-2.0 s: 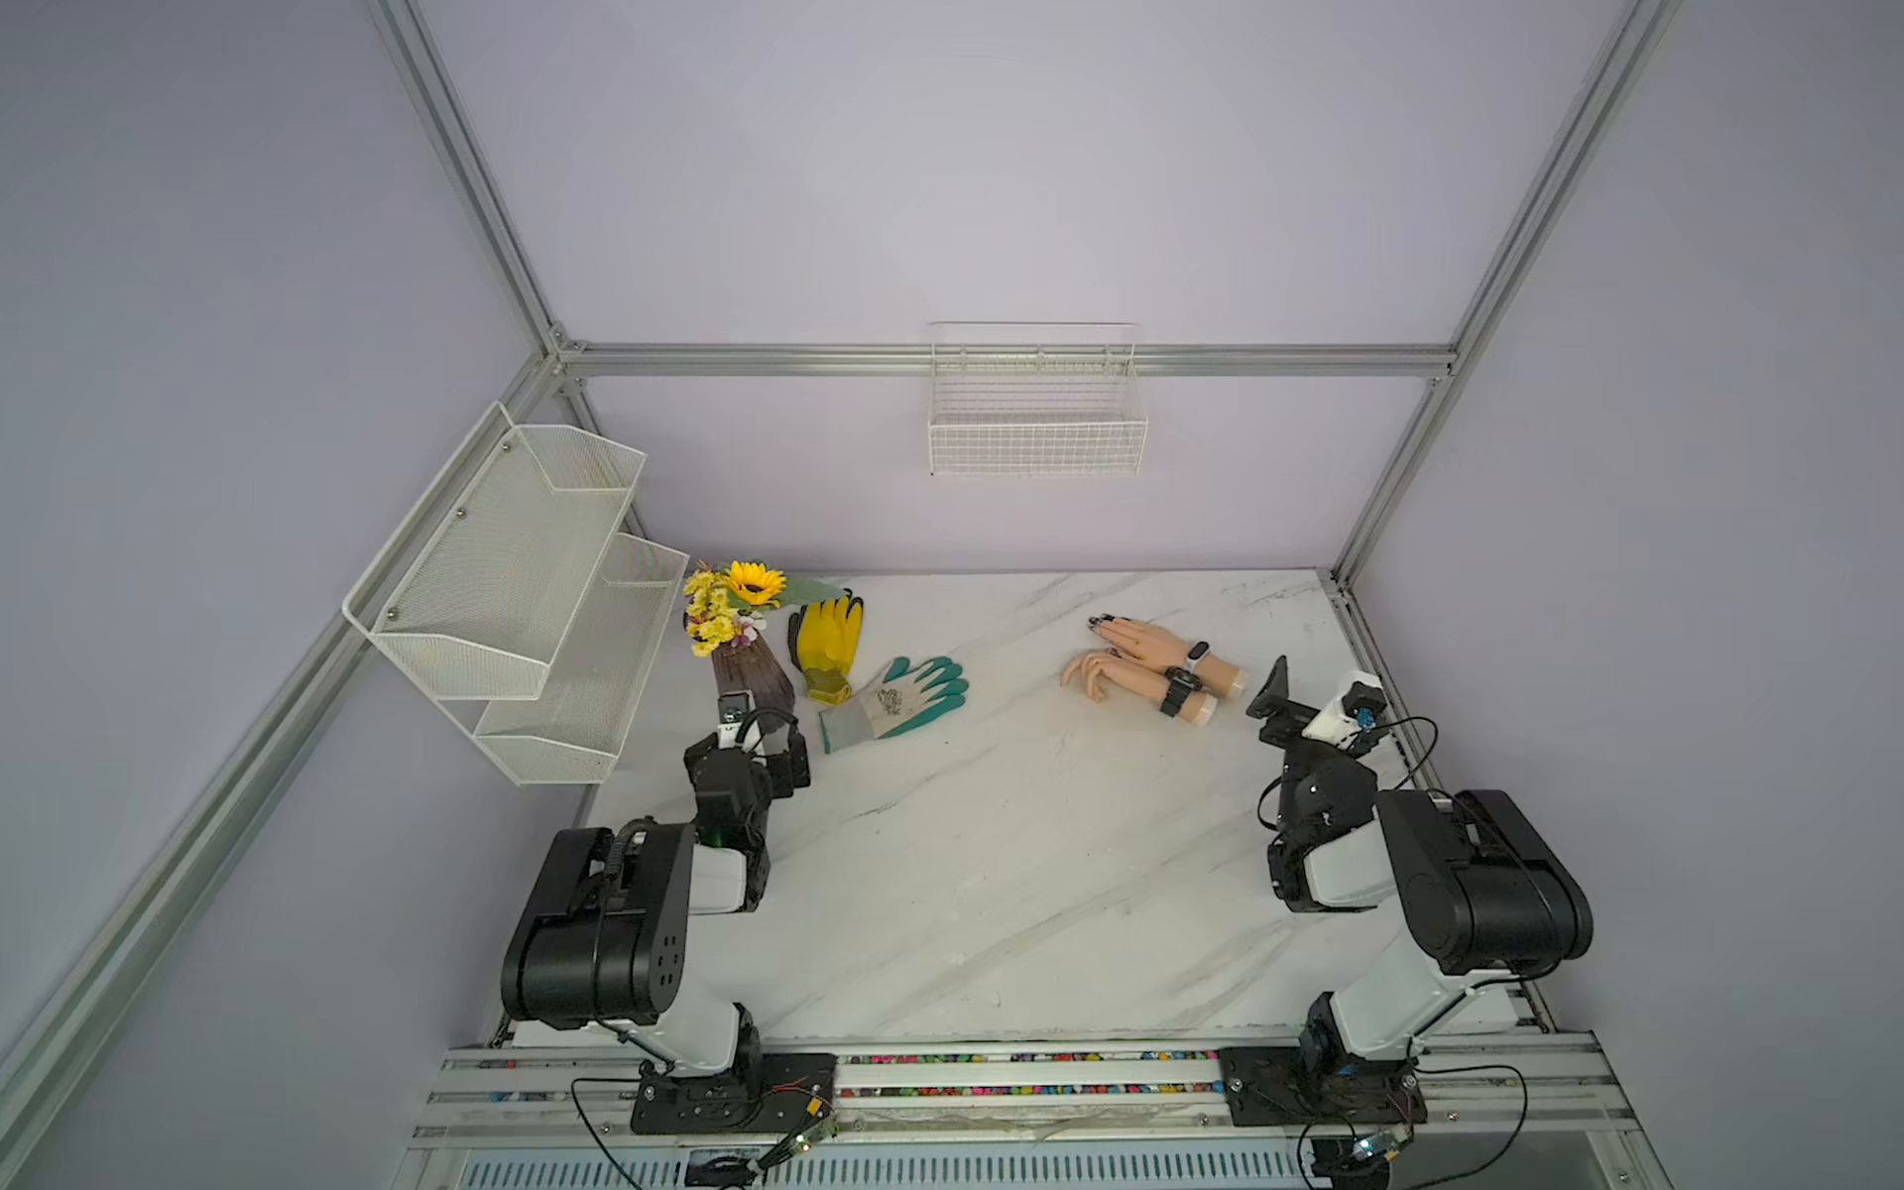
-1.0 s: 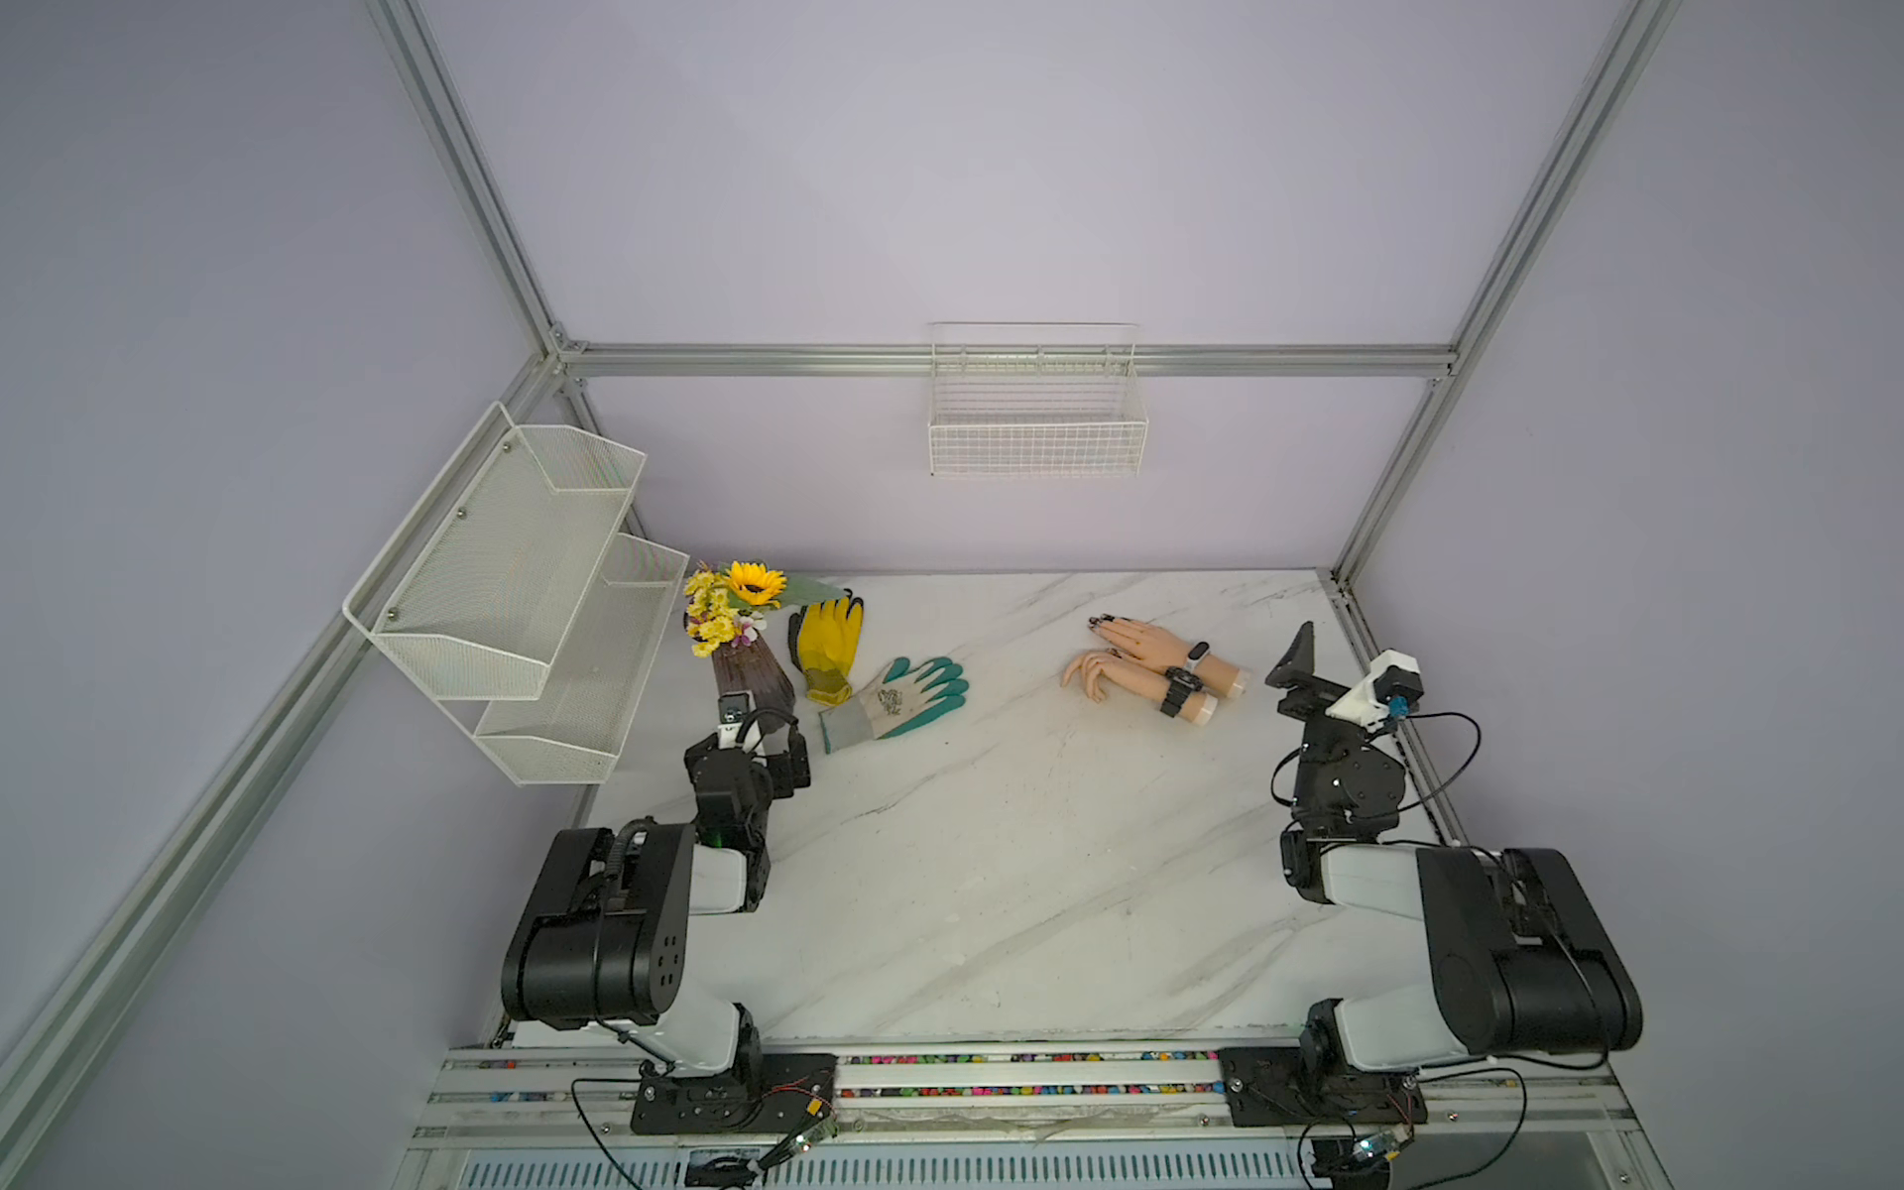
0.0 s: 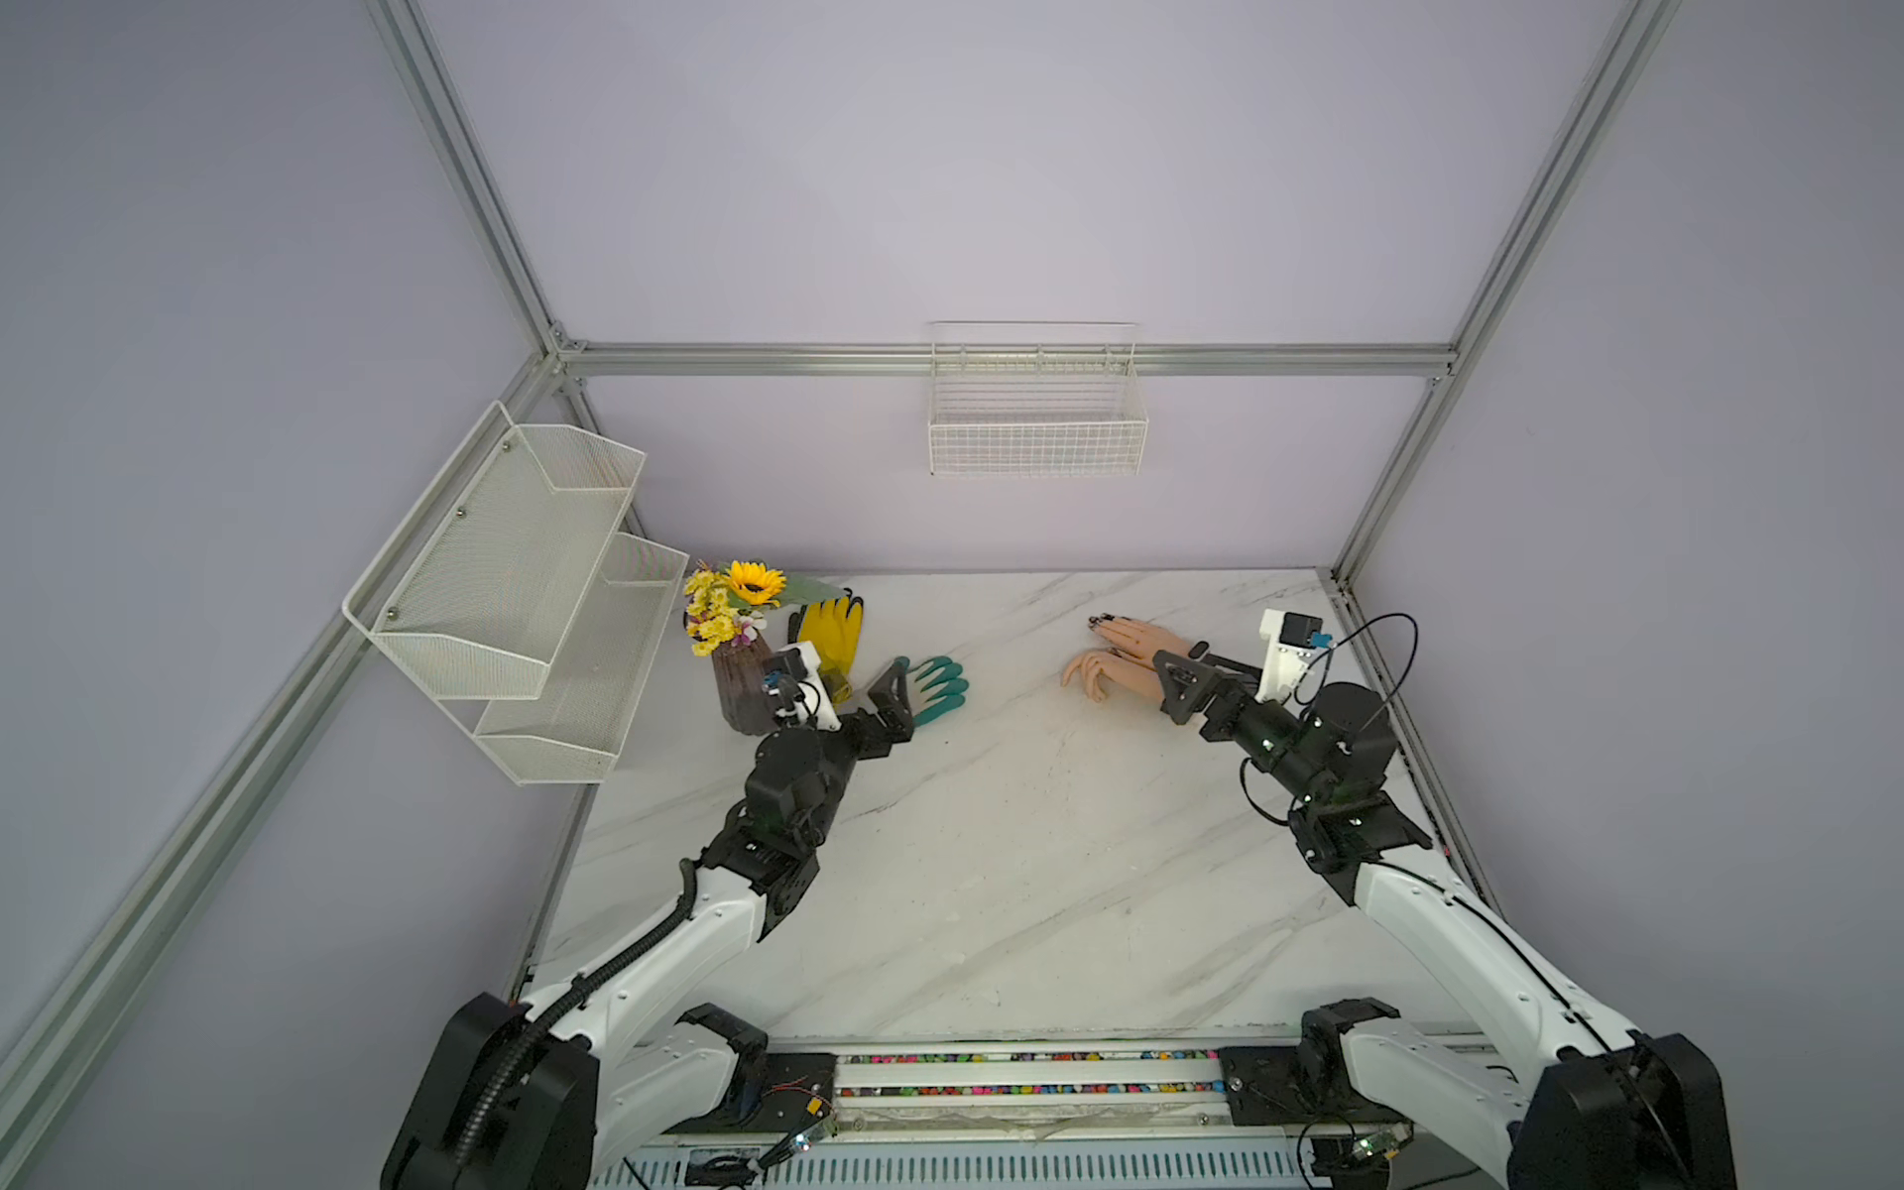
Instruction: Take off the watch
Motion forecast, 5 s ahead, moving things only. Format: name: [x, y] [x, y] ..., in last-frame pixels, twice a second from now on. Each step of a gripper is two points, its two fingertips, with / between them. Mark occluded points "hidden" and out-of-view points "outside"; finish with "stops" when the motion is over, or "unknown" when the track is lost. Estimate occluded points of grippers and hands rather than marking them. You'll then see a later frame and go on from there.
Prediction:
mannequin hand: [1136, 684] [1136, 684] [1134, 684] [1133, 684] [1091, 716] [1028, 785] [985, 809] [967, 812] [960, 819] [956, 828] [952, 840]
black wristwatch: [1178, 690] [1178, 690] [1175, 693] [1175, 693] [1124, 730] [1048, 808] [1000, 834] [984, 837] [976, 846] [976, 853] [983, 862]
robot's left gripper: [831, 679]/[901, 667] [1076, 719]/[1109, 679] [1126, 695]/[1152, 653] [1138, 684]/[1149, 671] [1086, 711]/[1101, 700] [1007, 787]/[1025, 781] [965, 809]/[983, 803] [955, 814]/[973, 808] [950, 821]/[972, 814] [891, 781]/[966, 764] [879, 909]/[937, 877]
robot's right gripper: [1159, 656]/[1205, 659] [1178, 656]/[1226, 680] [1189, 680]/[1233, 707] [1196, 686]/[1242, 715] [1184, 675]/[1240, 684] [1052, 829]/[1095, 808] [950, 864]/[1005, 845] [964, 873]/[1019, 863] [959, 876]/[993, 870] [971, 902]/[999, 898] [995, 899]/[1013, 898]

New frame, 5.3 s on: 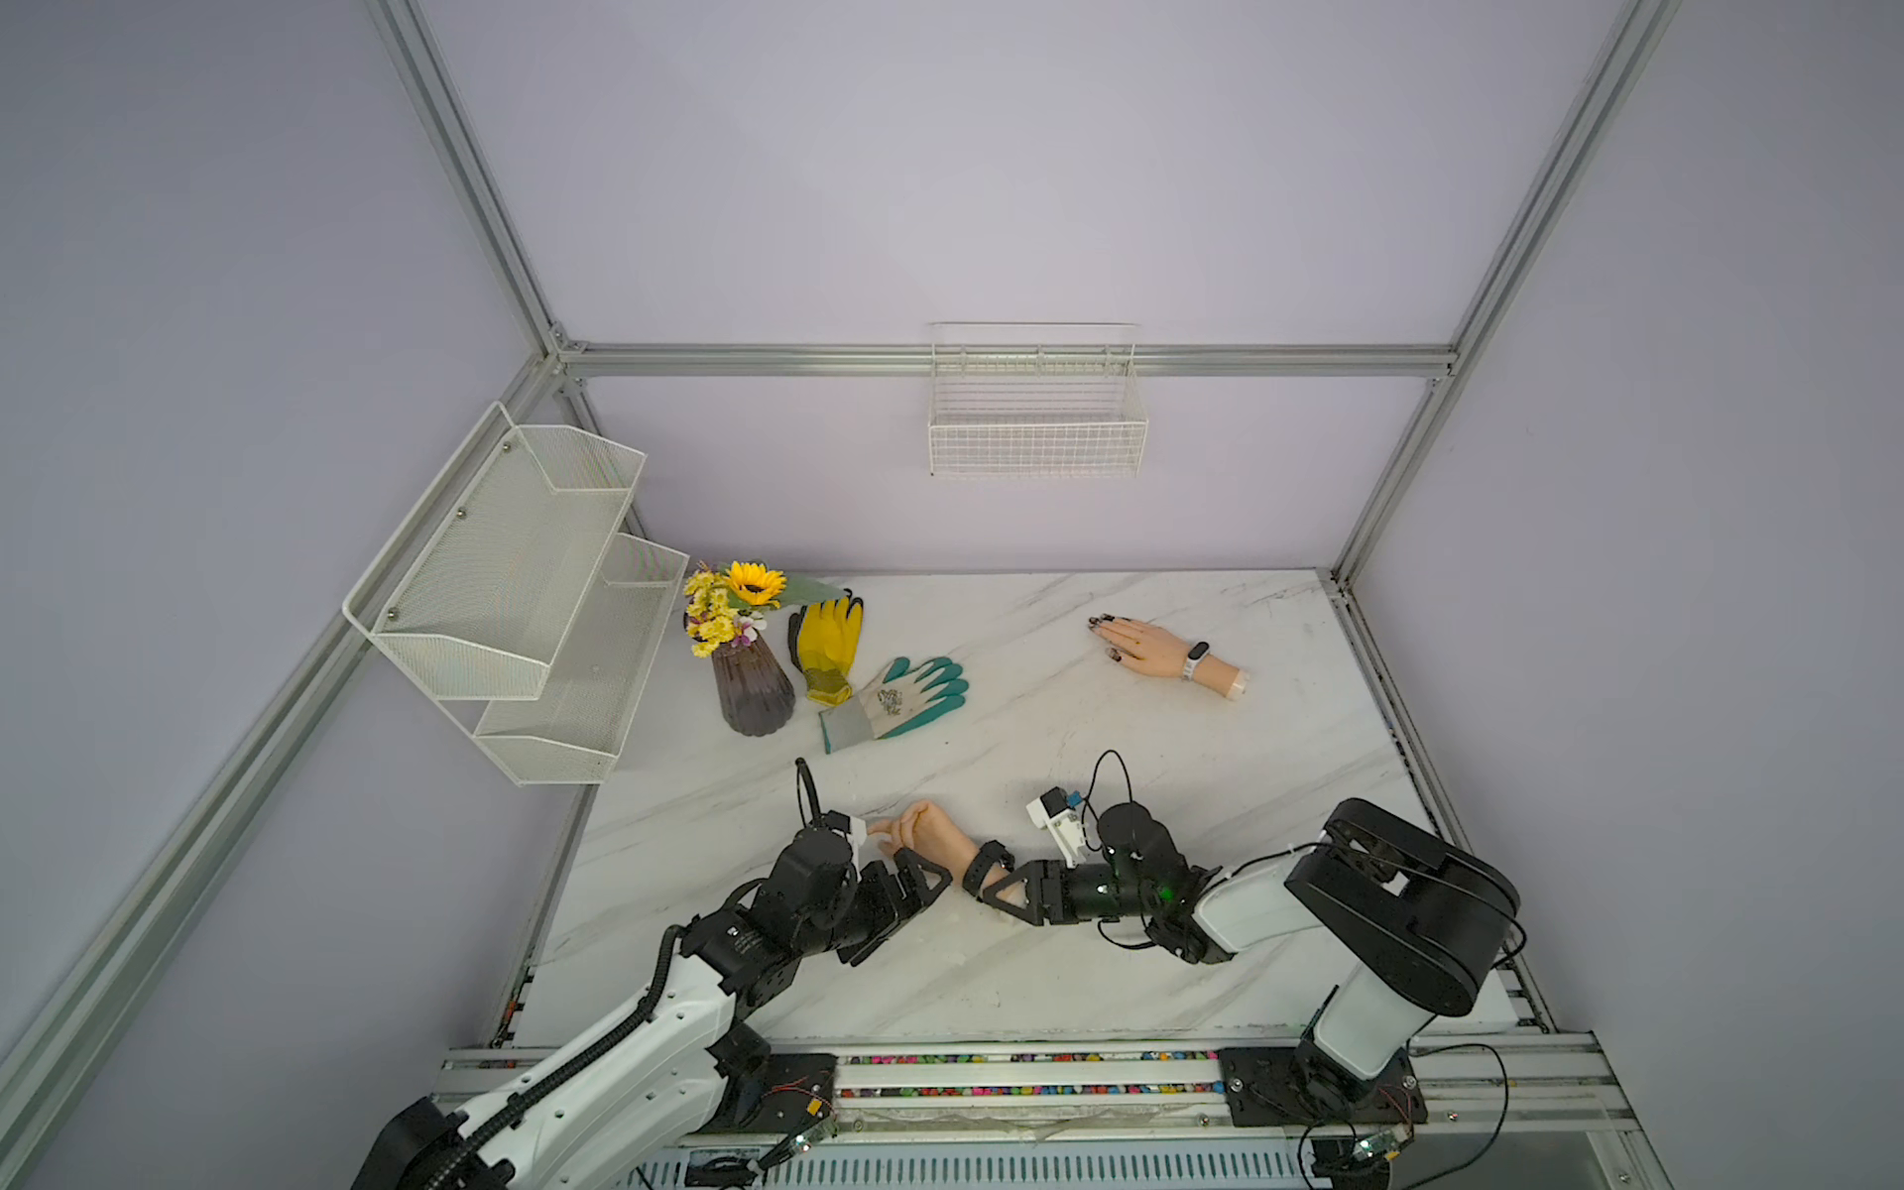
robot's left gripper: [900, 918]/[949, 877] [919, 824]/[967, 823] [962, 791]/[1001, 800] [994, 817]/[1021, 825] [1006, 823]/[1021, 827] [1007, 826]/[1021, 831] [1002, 821]/[1014, 825] [986, 815]/[996, 817] [974, 788]/[1002, 795] [943, 838]/[980, 841] [922, 909]/[953, 873]
robot's right gripper: [986, 896]/[1006, 897] [1020, 823]/[1054, 830] [1030, 800]/[1075, 805] [1044, 829]/[1089, 834] [1031, 844]/[1071, 845] [1031, 845]/[1056, 853] [1034, 843]/[1052, 861] [1035, 833]/[1051, 854] [1045, 811]/[1080, 847] [1021, 763]/[1060, 759] [995, 787]/[1033, 783]

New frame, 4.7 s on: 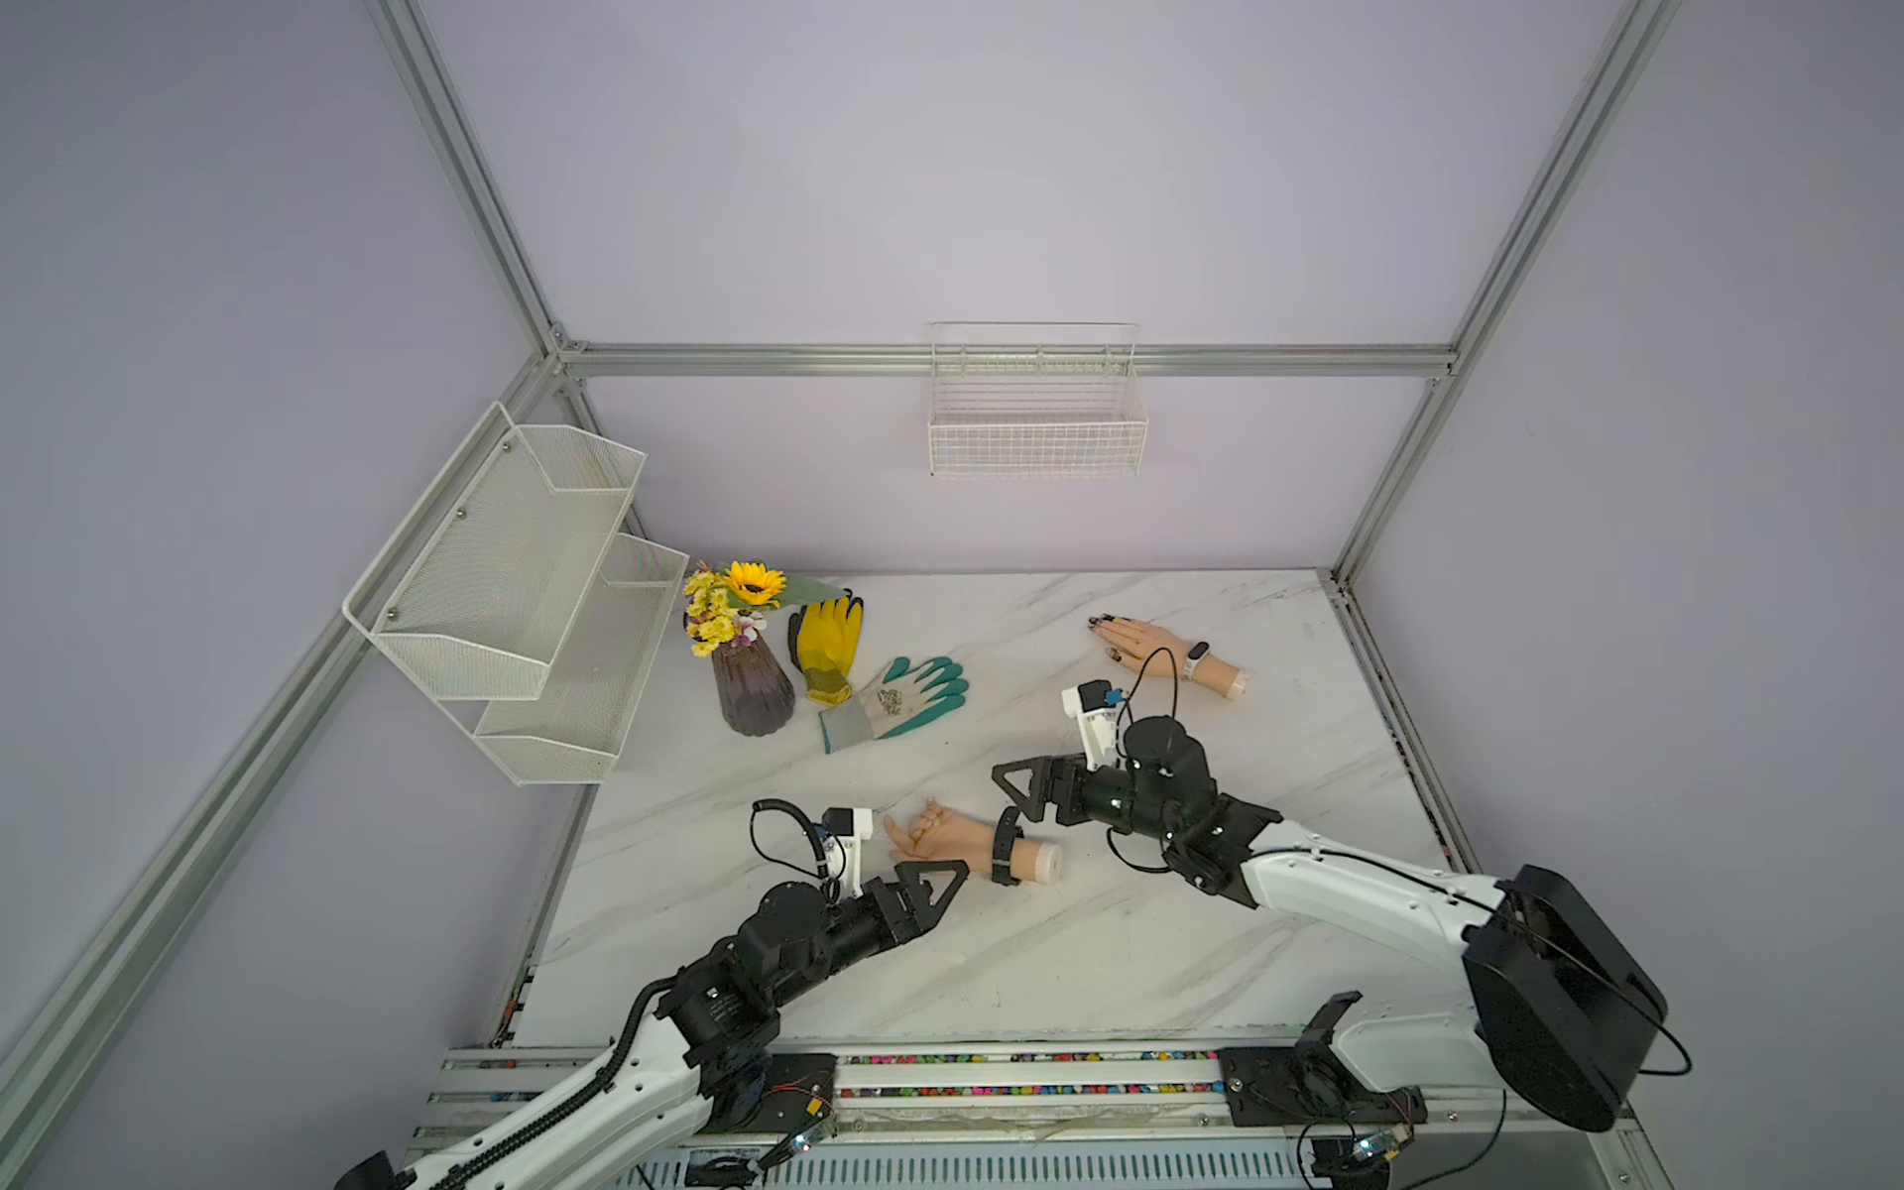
mannequin hand: [970, 845] [974, 836] [979, 827] [982, 820] [982, 816] [979, 815] [979, 815] [973, 809] [965, 802] [958, 794] [979, 782]
black wristwatch: [1006, 848] [1004, 847] [1003, 846] [1001, 843] [997, 840] [994, 839] [996, 836] [991, 828] [985, 819] [979, 809] [1003, 791]
robot's left gripper: [931, 884]/[966, 867] [914, 922]/[952, 880] [946, 882]/[970, 859] [957, 817]/[977, 805] [946, 810]/[980, 813] [930, 831]/[967, 839] [933, 842]/[973, 854] [943, 847]/[985, 868] [960, 845]/[986, 861] [957, 839]/[969, 845] [951, 818]/[963, 823]
robot's right gripper: [995, 772]/[1038, 766] [998, 790]/[1022, 787] [1016, 819]/[1022, 819] [1044, 824]/[1046, 825] [1009, 786]/[1039, 784] [1000, 821]/[1020, 823] [1005, 815]/[1015, 818] [1015, 810]/[1017, 812] [1008, 808]/[1011, 809] [968, 809]/[978, 813] [981, 792]/[1027, 799]

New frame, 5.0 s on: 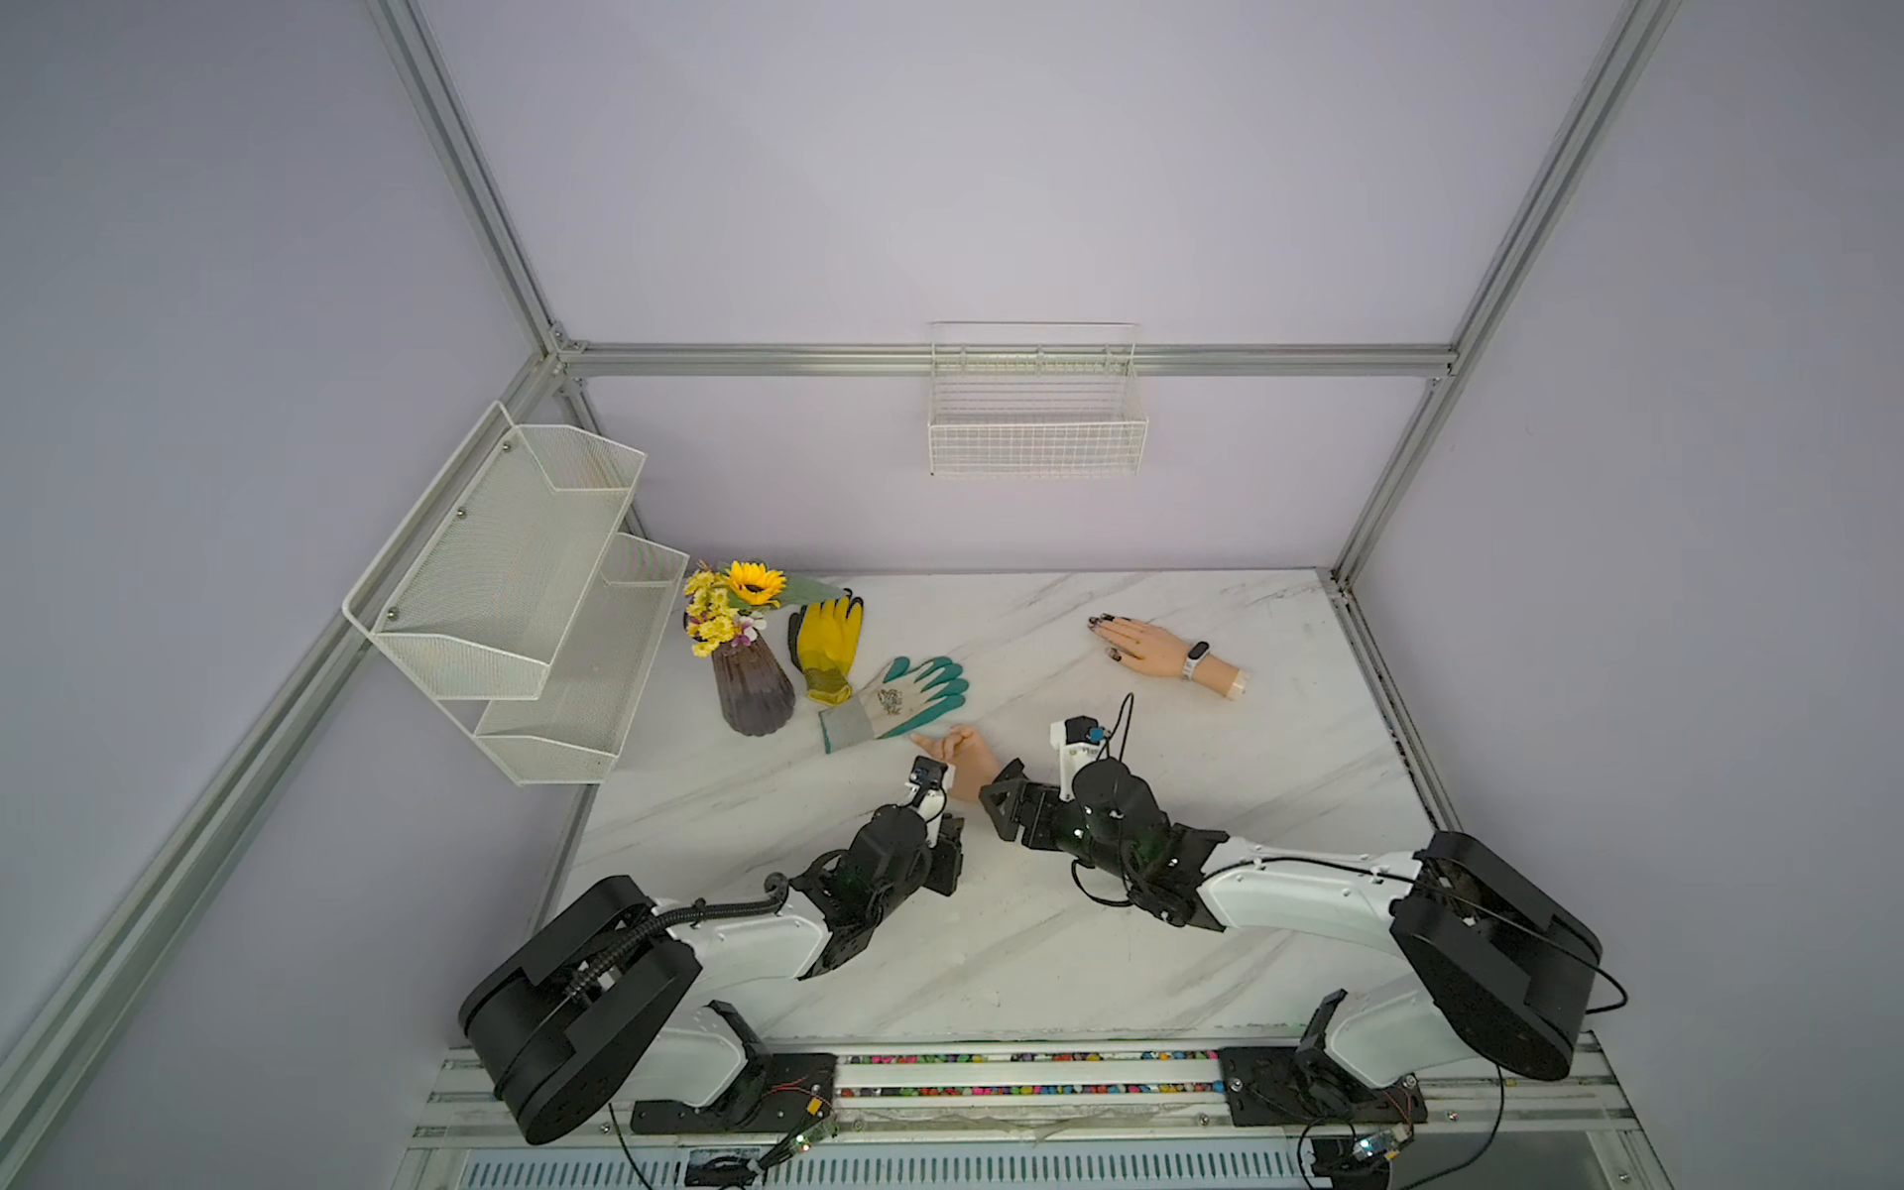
mannequin hand: [979, 782] [979, 779] [979, 779] [967, 776] [967, 821] stops
black wristwatch: [1003, 791] [1006, 788] [1006, 788] [988, 785] [985, 830] [985, 836] [979, 830] stops
robot's left gripper: [951, 818]/[963, 823] [949, 814]/[982, 824] [925, 834]/[958, 828] [920, 835]/[956, 823] [934, 833]/[972, 847] [956, 842]/[981, 863] [979, 837]/[992, 848] [963, 828]/[976, 834] [961, 823]/[974, 825] [965, 819]/[979, 817] [970, 818]/[984, 813]
robot's right gripper: [981, 792]/[1027, 799] [1017, 785]/[1081, 788] [990, 822]/[1040, 814] [976, 825]/[1002, 822] [985, 863]/[1002, 869] [992, 874]/[1007, 879] [993, 872]/[1007, 876] [982, 863]/[999, 864] [989, 831]/[1027, 830] [988, 846]/[1008, 840] [985, 860]/[1007, 856]

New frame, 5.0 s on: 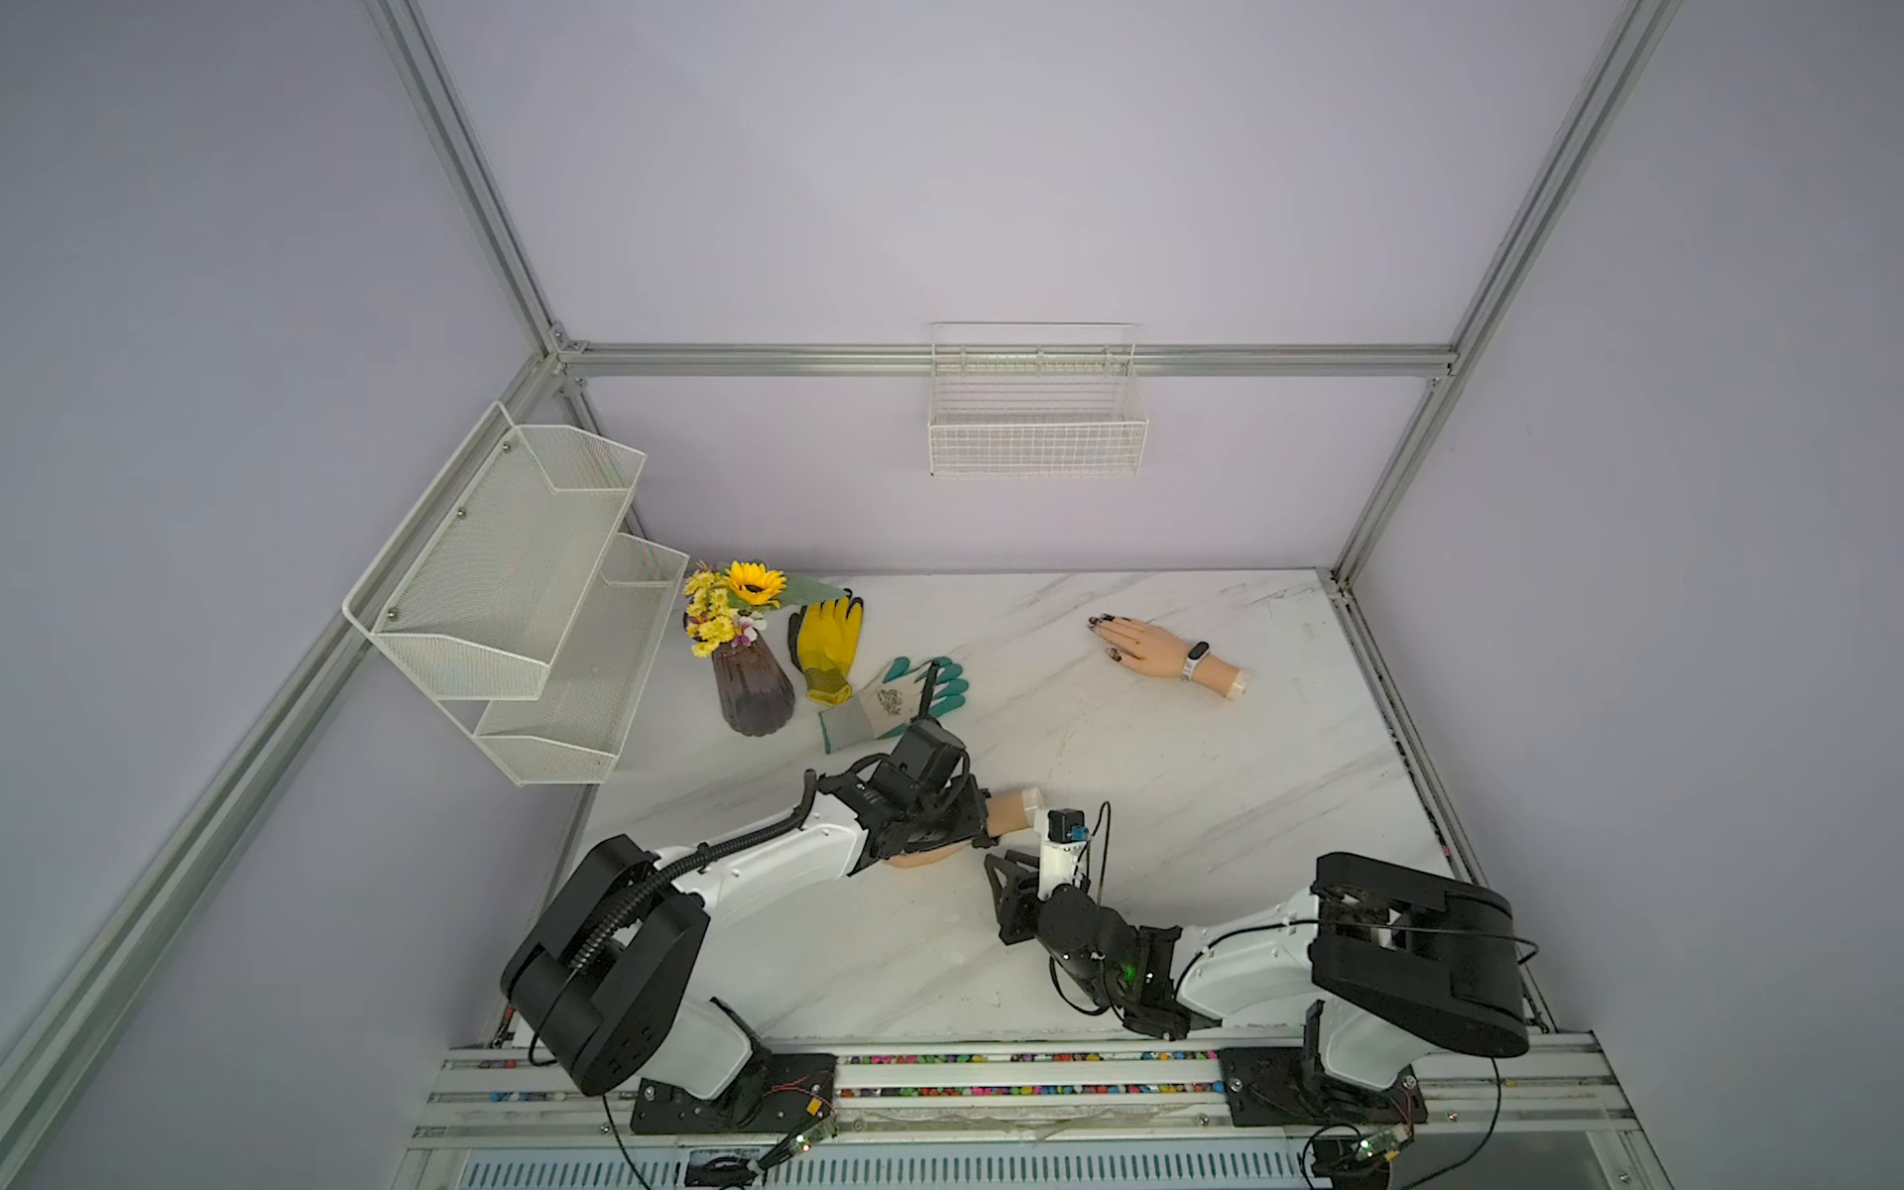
black wristwatch: [979, 818] [979, 818] [976, 815] [974, 819] [969, 822] [961, 824] [953, 817] [942, 800] hidden hidden hidden
robot's left gripper: [970, 818]/[984, 813] [971, 818]/[985, 813] [970, 818]/[983, 813] [970, 822]/[982, 816] [964, 823]/[975, 818] [960, 824]/[965, 822] [947, 820]/[964, 813] [914, 800]/[946, 793] [931, 758]/[955, 769] [949, 787]/[965, 800] [939, 787]/[948, 795]
robot's right gripper: [985, 860]/[1007, 856] [972, 850]/[996, 844] [973, 834]/[995, 830] [968, 837]/[994, 829] [957, 828]/[987, 819] [947, 840]/[982, 832] [967, 859]/[979, 856] [968, 867]/[988, 861] [1011, 791]/[1025, 796] [1014, 820]/[1030, 828] [996, 818]/[1013, 824]

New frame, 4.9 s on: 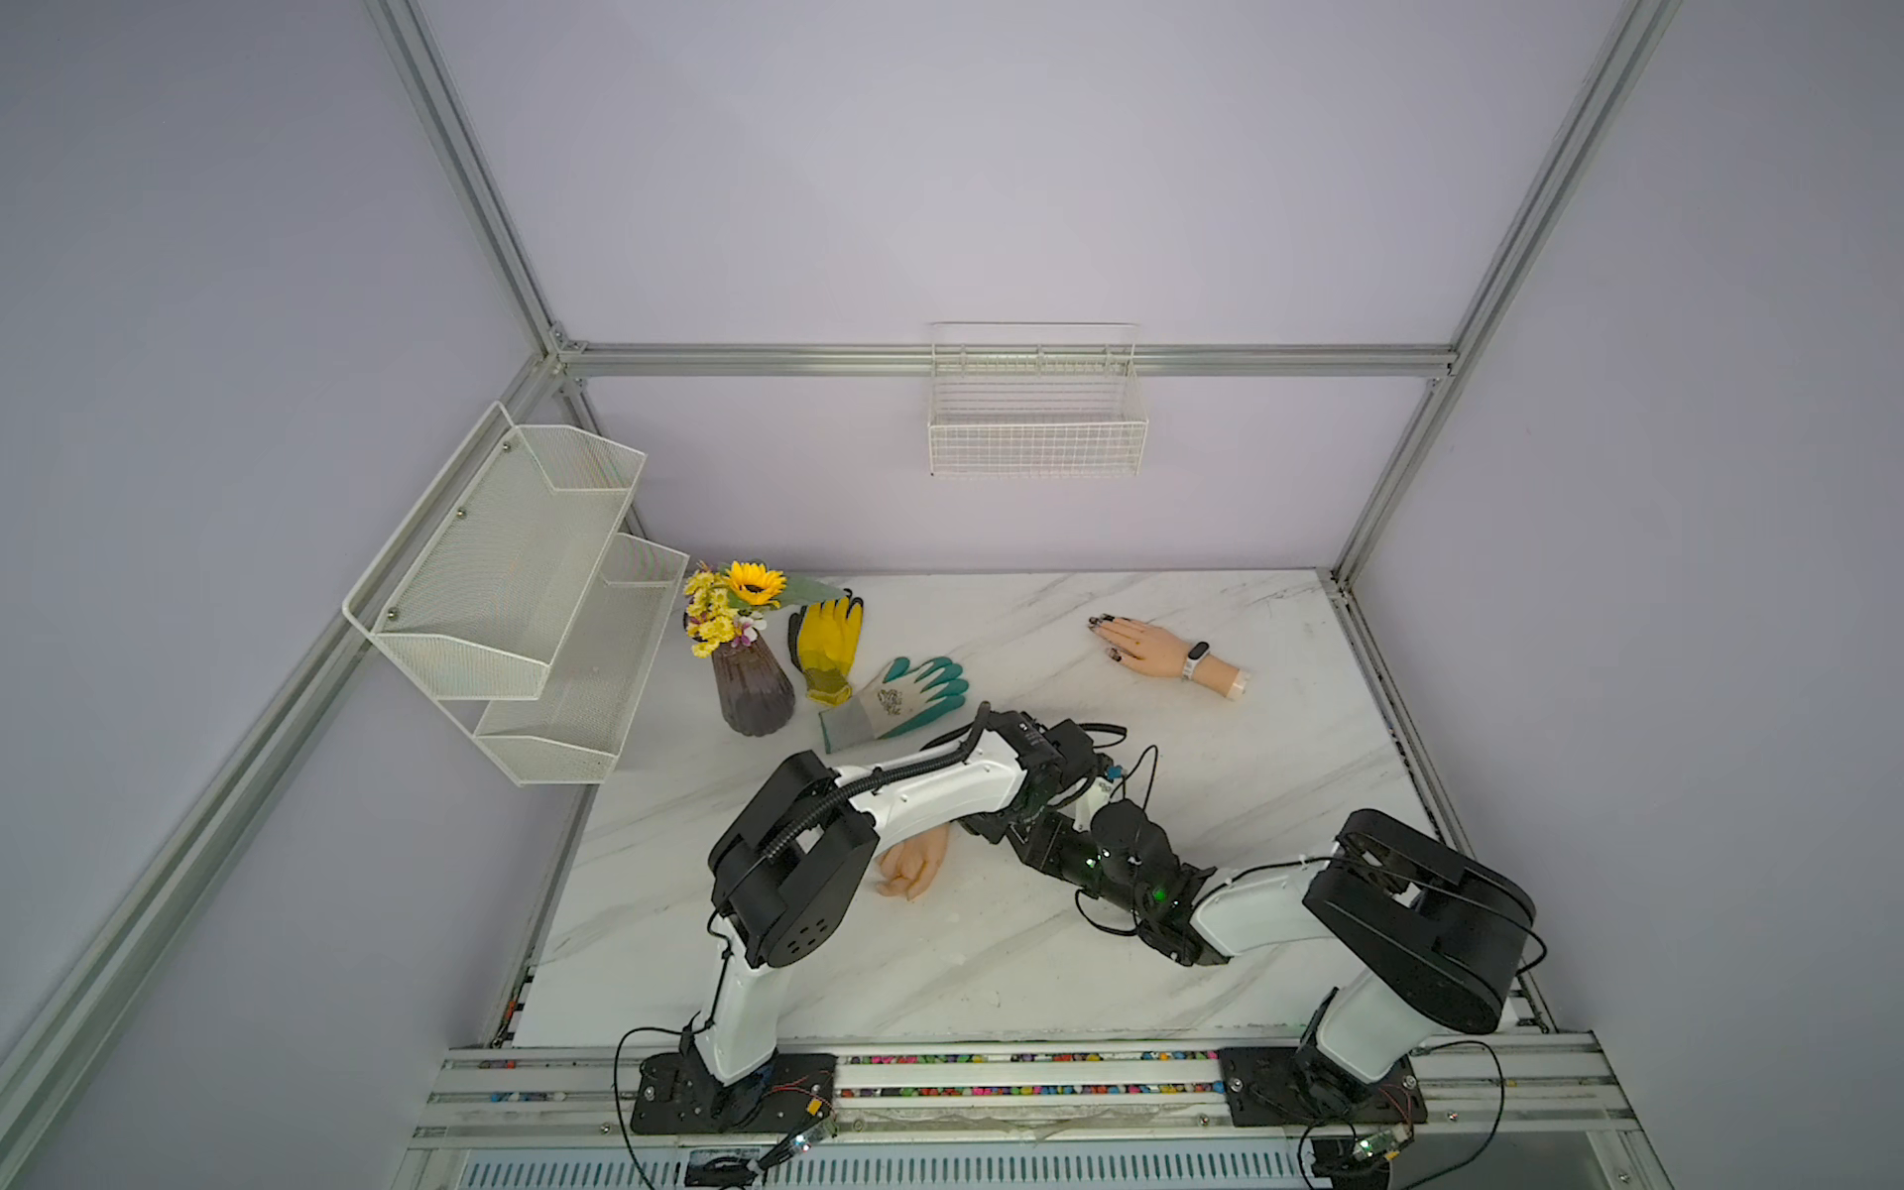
mannequin hand: [925, 827] [920, 824] [914, 819] [911, 815] [910, 815] [910, 815] [908, 817] [907, 812] [906, 803] [919, 793] [952, 785]
black wristwatch: hidden hidden hidden [916, 785] [913, 782] [913, 785] [907, 783] [903, 776] [901, 769] [916, 761] [955, 756]
robot's left gripper: [941, 789]/[955, 801] [936, 786]/[938, 787] [928, 785]/[931, 787] [849, 767]/[886, 767] [853, 782]/[886, 760] [846, 779]/[878, 758] [842, 778]/[874, 757] [842, 778]/[875, 757] [843, 778]/[876, 758] [833, 781]/[868, 760] [868, 785]/[925, 756]
robot's right gripper: [1000, 818]/[1016, 825] [995, 816]/[1014, 821] [978, 827]/[1002, 812] [931, 821]/[956, 802] [920, 782]/[948, 763] [913, 789]/[937, 766] [909, 803]/[928, 781] [906, 778]/[925, 760] [893, 785]/[920, 758] [942, 772]/[985, 754] [959, 740]/[1008, 737]

